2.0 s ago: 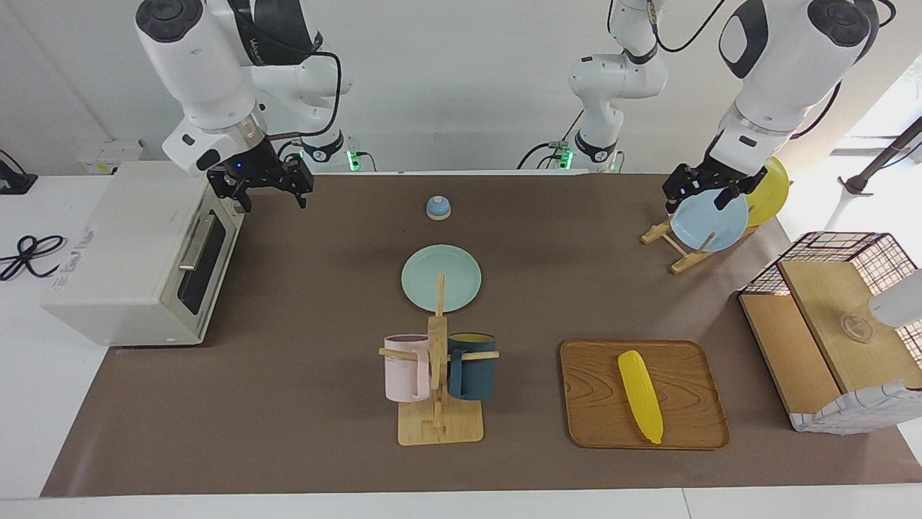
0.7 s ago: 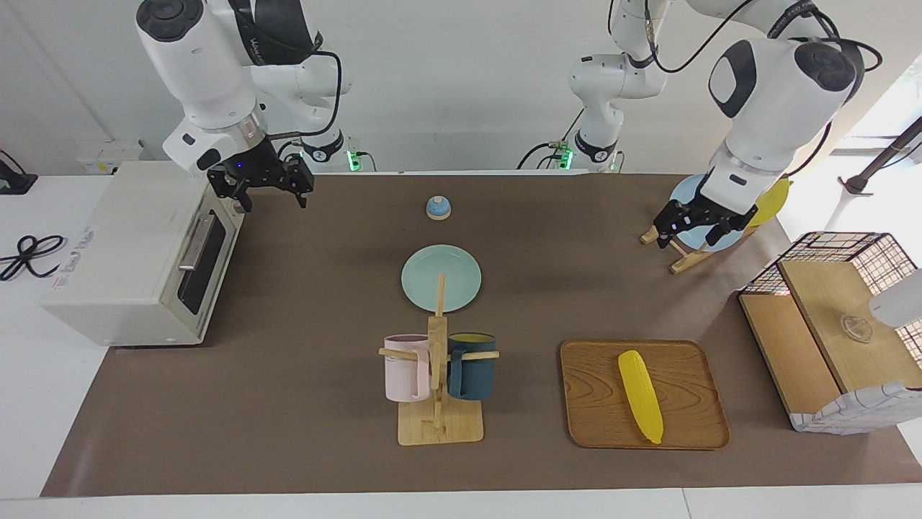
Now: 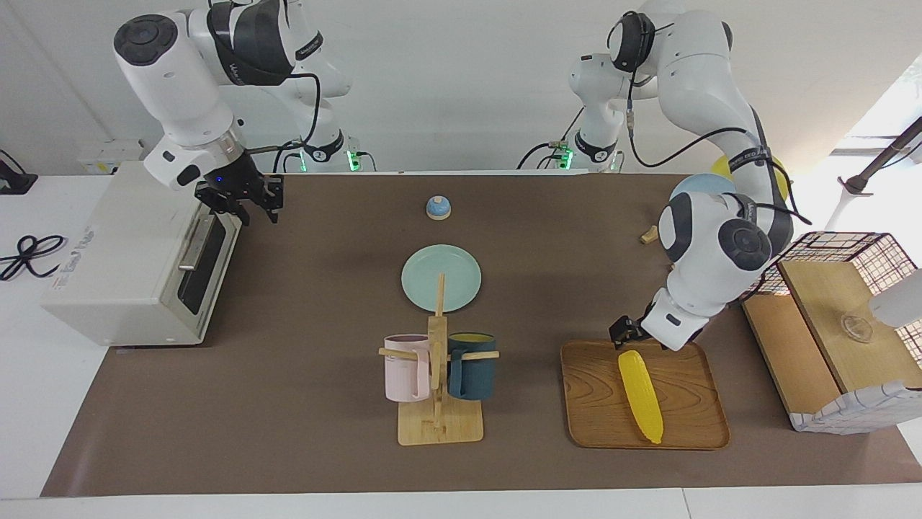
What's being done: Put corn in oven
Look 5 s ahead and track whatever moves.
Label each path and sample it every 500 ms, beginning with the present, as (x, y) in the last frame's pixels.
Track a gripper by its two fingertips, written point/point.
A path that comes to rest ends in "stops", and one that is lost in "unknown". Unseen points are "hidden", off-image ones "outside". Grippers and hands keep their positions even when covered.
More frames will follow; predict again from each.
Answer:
yellow corn cob: (640, 395) (640, 395) (640, 395) (638, 395) (635, 367) (559, 291) (500, 269) (450, 267) (443, 275) stops
robot's left gripper: (621, 348)/(664, 348) (622, 374)/(665, 376) (618, 384)/(659, 386) (625, 388)/(651, 389) (620, 358)/(647, 359) (545, 279)/(571, 278) (468, 260)/(492, 260) (435, 265)/(458, 267) (431, 271)/(453, 273) (427, 268)/(463, 271) (496, 263)/(537, 263)
robot's right gripper: (246, 222)/(273, 220) (225, 232)/(226, 232) (204, 238)/(204, 238) (197, 241)/(197, 241) (194, 242)/(194, 242) (213, 245)/(213, 245) (242, 256)/(242, 256) (235, 250)/(235, 250) (207, 244)/(207, 244) (204, 243)/(205, 243) (197, 241)/(197, 241)

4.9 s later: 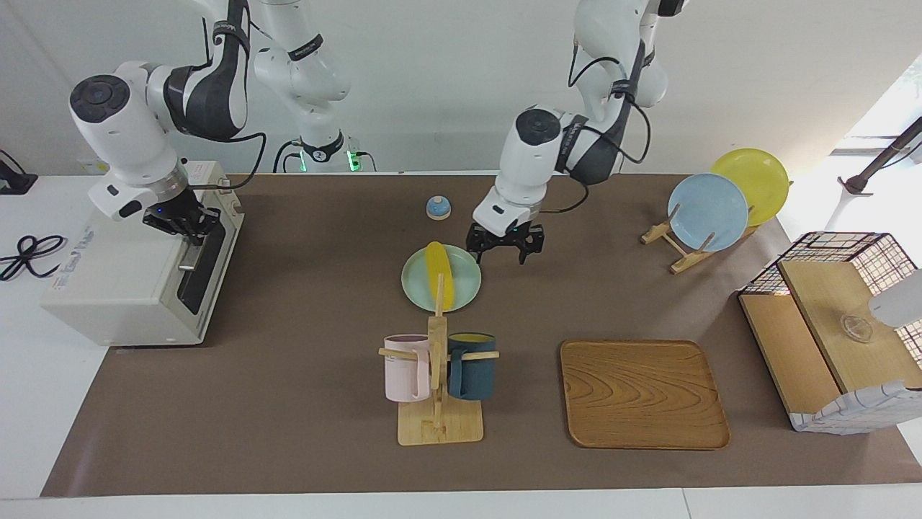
glass toaster oven door: (200, 264) (200, 264) (210, 262) (223, 268) (237, 275) (248, 280) stops
robot's left gripper: (477, 264)/(517, 264) (581, 268)/(624, 266) (656, 232)/(701, 232) (669, 204)/(715, 203) (675, 204)/(720, 202) (675, 219)/(722, 217) stops
robot's right gripper: (198, 241)/(198, 241) (197, 241)/(197, 241) (223, 245)/(223, 245) (249, 254)/(249, 254) (281, 274)/(281, 274) (292, 287)/(292, 286) (294, 290)/(297, 290) (327, 280)/(355, 279) (415, 257)/(439, 257) (472, 265)/(494, 266) (469, 276)/(488, 277)

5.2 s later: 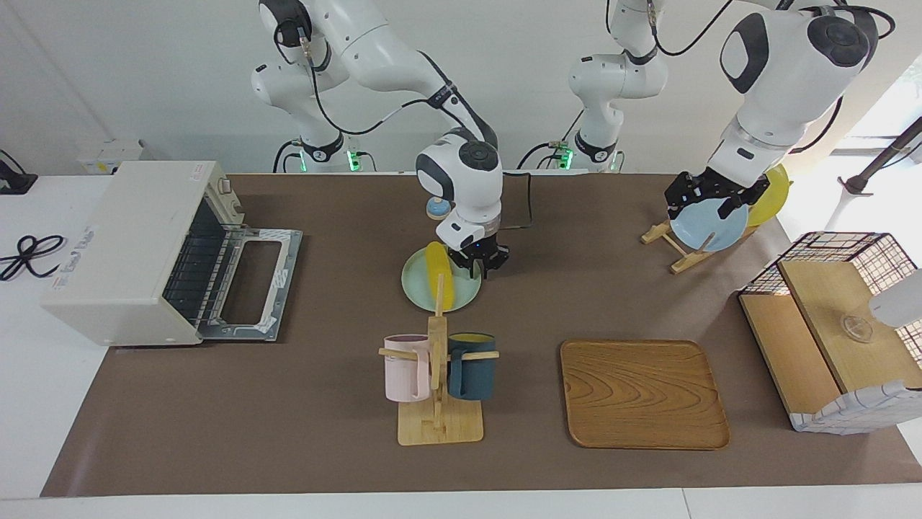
yellow corn cob: (439, 275) (430, 272) (360, 265) (290, 259) (230, 262) (208, 264) stops
pale green plate: (441, 278) (428, 276) (361, 270) (293, 263) (234, 265) (210, 266) stops
robot's right gripper: (472, 277)/(484, 277) (467, 279)/(469, 279) (416, 272)/(417, 272) (340, 263)/(341, 263) (267, 260)/(269, 260) (247, 266)/(249, 266) (238, 263)/(246, 264) (243, 265)/(261, 267) (299, 279)/(299, 279) (300, 287)/(300, 287) (293, 289)/(293, 289)

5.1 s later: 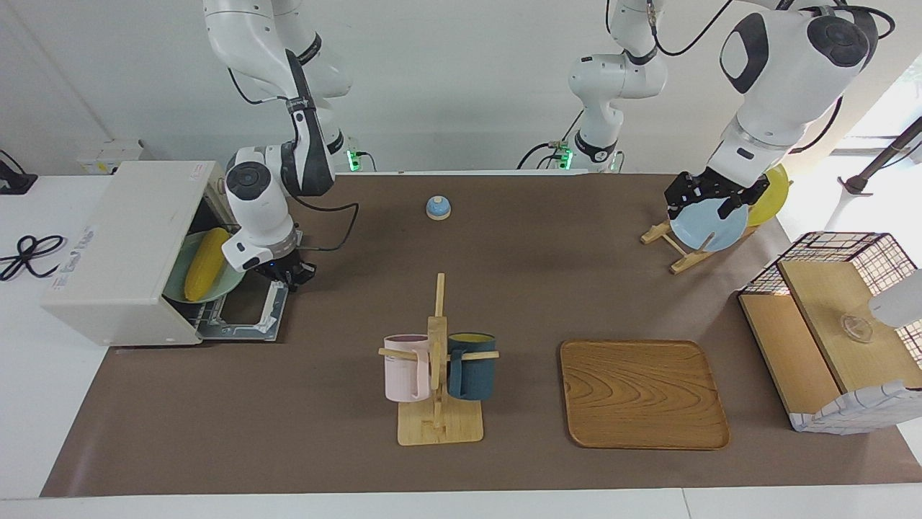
yellow corn cob: (207, 265) (195, 261) (183, 260) hidden hidden hidden hidden hidden hidden hidden hidden
pale green plate: (206, 267) (198, 264) (186, 264) stops
glass toaster oven door: (251, 284) (243, 276) (219, 264) (199, 264) stops
robot's right gripper: (293, 289)/(293, 289) (282, 276)/(282, 276) (243, 255)/(243, 255) (194, 243)/(195, 243) (190, 242)/(212, 241) (232, 213)/(283, 209) (257, 207)/(306, 202) (258, 197)/(308, 192) (260, 197)/(310, 194) (248, 198)/(299, 196) (241, 199)/(293, 197)

